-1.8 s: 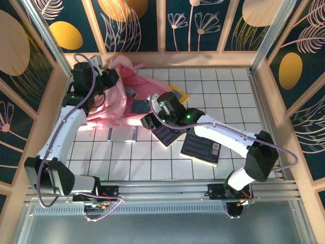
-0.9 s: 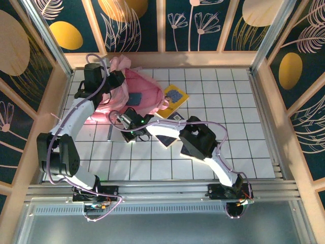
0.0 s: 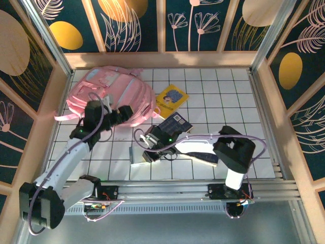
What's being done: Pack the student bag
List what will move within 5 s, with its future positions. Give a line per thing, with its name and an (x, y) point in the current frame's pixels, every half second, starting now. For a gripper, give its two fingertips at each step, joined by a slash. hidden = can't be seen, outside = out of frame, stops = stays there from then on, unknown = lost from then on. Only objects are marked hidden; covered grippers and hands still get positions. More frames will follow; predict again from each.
small gray notebook: (144, 154) (145, 155) (145, 155) (142, 155) (142, 154) (142, 139) (148, 130) (149, 129) (162, 119) (175, 117) (178, 120)
robot's left gripper: (123, 113)/(131, 109) (125, 151)/(135, 144) (129, 154)/(137, 147) (129, 154)/(138, 147) (134, 152)/(137, 150) (136, 135)/(137, 134) (140, 126)/(141, 125) (142, 125)/(143, 124) (136, 109)/(143, 107) (122, 87)/(132, 83) (130, 89)/(138, 86)
robot's right gripper: (146, 157)/(150, 154) (154, 150)/(160, 148) (154, 154)/(161, 152) (152, 154)/(157, 154) (151, 154)/(156, 154) (152, 143)/(163, 143) (156, 129)/(160, 131) (158, 129)/(158, 129) (171, 120)/(172, 120) (182, 120)/(183, 119) (185, 122)/(186, 122)

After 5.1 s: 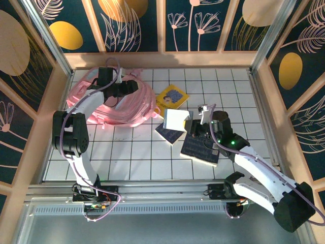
pink backpack: (111, 96) (111, 96) (111, 96) (114, 98) (116, 101) (119, 104) (119, 105) (118, 104) (113, 104) (107, 105) (106, 108)
small gray notebook: (178, 120) (176, 118) (175, 115) (159, 114) (143, 112) (127, 111) (126, 115) (126, 115) (117, 113) (111, 112) hidden
robot's left gripper: (131, 90)/(138, 87) (130, 93)/(133, 92) (129, 89)/(129, 89) (124, 76)/(124, 76) (126, 78)/(126, 78) (127, 79)/(127, 78) (125, 79)/(125, 79) (117, 79)/(117, 79) (101, 80)/(101, 80) (95, 82)/(95, 82) (110, 90)/(118, 88)
robot's right gripper: (184, 122)/(186, 122) (184, 123)/(186, 123) (181, 117)/(183, 117) (175, 106)/(176, 107) (155, 99)/(156, 100) (127, 105)/(129, 105) (126, 107)/(136, 111) (139, 102)/(153, 104) (167, 98)/(182, 102) (188, 109)/(204, 115) (214, 125)/(226, 138)

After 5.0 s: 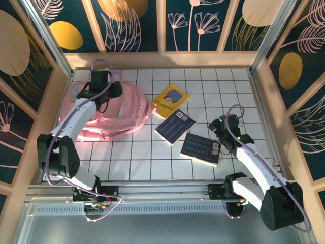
dark blue book: (201, 149) (201, 149) (201, 149) (204, 148) (200, 148) (192, 150) (187, 150) (184, 149) (179, 147) (180, 148) (184, 150)
dark blue book: (175, 127) (175, 127) (175, 127) (175, 127) (174, 125) (171, 122) (170, 120) stops
robot's left gripper: (110, 90)/(118, 88) (153, 109)/(162, 110) (182, 149)/(186, 152) (184, 156)/(189, 159) (182, 133)/(187, 135) (169, 133)/(177, 135) (168, 144)/(175, 145) (172, 144)/(178, 144) stops
robot's right gripper: (214, 126)/(226, 138) (213, 131)/(226, 142) (206, 124)/(218, 134) (203, 124)/(216, 135) (200, 130)/(213, 140) (192, 137)/(204, 146) (192, 145)/(201, 151) (189, 143)/(196, 149) (187, 142)/(193, 147) (187, 140)/(191, 146) (185, 142)/(189, 148)

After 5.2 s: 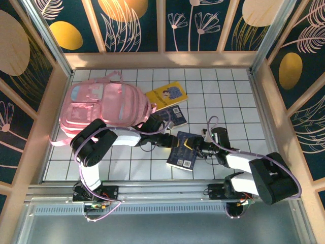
dark blue book: (185, 150) (185, 141) (180, 126) (176, 127) (171, 113) (167, 101) (167, 95) (175, 98) (183, 107) (180, 113) (180, 111)
robot's left gripper: (174, 145)/(179, 145) (166, 138)/(174, 139) (167, 127)/(173, 131) (168, 127)/(168, 127) (166, 120)/(166, 120) (156, 101)/(157, 101) (156, 98)/(156, 98) (149, 97)/(155, 95) (121, 91)/(131, 86) (124, 97)/(130, 95) (128, 97)/(128, 96)
robot's right gripper: (185, 143)/(189, 148) (188, 135)/(189, 135) (181, 122)/(181, 121) (178, 125)/(179, 125) (179, 119)/(181, 115) (182, 110)/(183, 108) (173, 102)/(173, 102) (179, 102)/(179, 103) (186, 112)/(188, 112) (185, 115)/(186, 115) (182, 116)/(184, 116)

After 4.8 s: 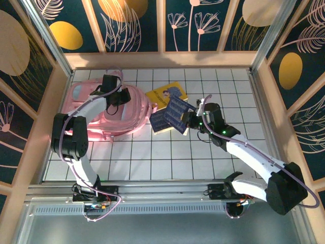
pink backpack: (106, 108) (110, 109) (114, 110) (114, 111) (113, 116) (111, 116) (111, 117) (111, 120) (111, 121) (112, 120) (113, 119)
dark blue book: (180, 114) (181, 107) (165, 104) (153, 101) (143, 108) (142, 108) (142, 110) (142, 116) (129, 115) (117, 113) (106, 110)
dark blue book: (168, 119) (170, 120) (177, 123) stops
robot's left gripper: (129, 97)/(129, 97) (124, 89)/(124, 89) (124, 87)/(124, 87) (114, 88)/(122, 87) (122, 92)/(134, 91) (125, 99)/(139, 100) (127, 100)/(127, 100) (113, 92)/(114, 92) (113, 92)/(114, 93) (114, 91)/(114, 91) (119, 88)/(119, 88)
robot's right gripper: (183, 116)/(184, 116) (185, 108)/(186, 108) (169, 104)/(170, 105) (155, 101)/(155, 101) (145, 107)/(145, 107) (145, 107)/(145, 108) (145, 108)/(145, 109) (149, 116)/(150, 117) (136, 115)/(137, 116) (119, 109)/(120, 109) (97, 110)/(106, 113)

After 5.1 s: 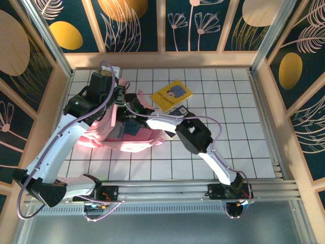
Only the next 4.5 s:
dark blue book: (177, 123) (177, 123) (177, 123) (177, 123) (179, 126) (182, 130) (182, 130) (180, 129) stops
robot's left gripper: (119, 88)/(119, 88) (115, 86)/(115, 86) (125, 96)/(125, 96) (125, 104)/(136, 105) (141, 102)/(152, 104) (165, 118)/(176, 118) (167, 119)/(179, 119) (170, 122)/(182, 122) stops
robot's right gripper: (99, 110)/(109, 114) (117, 115)/(129, 115) (161, 104)/(165, 105) (170, 118)/(170, 118) (177, 132)/(177, 132) (190, 122)/(195, 125) (194, 130)/(199, 135) (188, 126)/(193, 130) (185, 124)/(188, 126) (187, 125)/(188, 125)

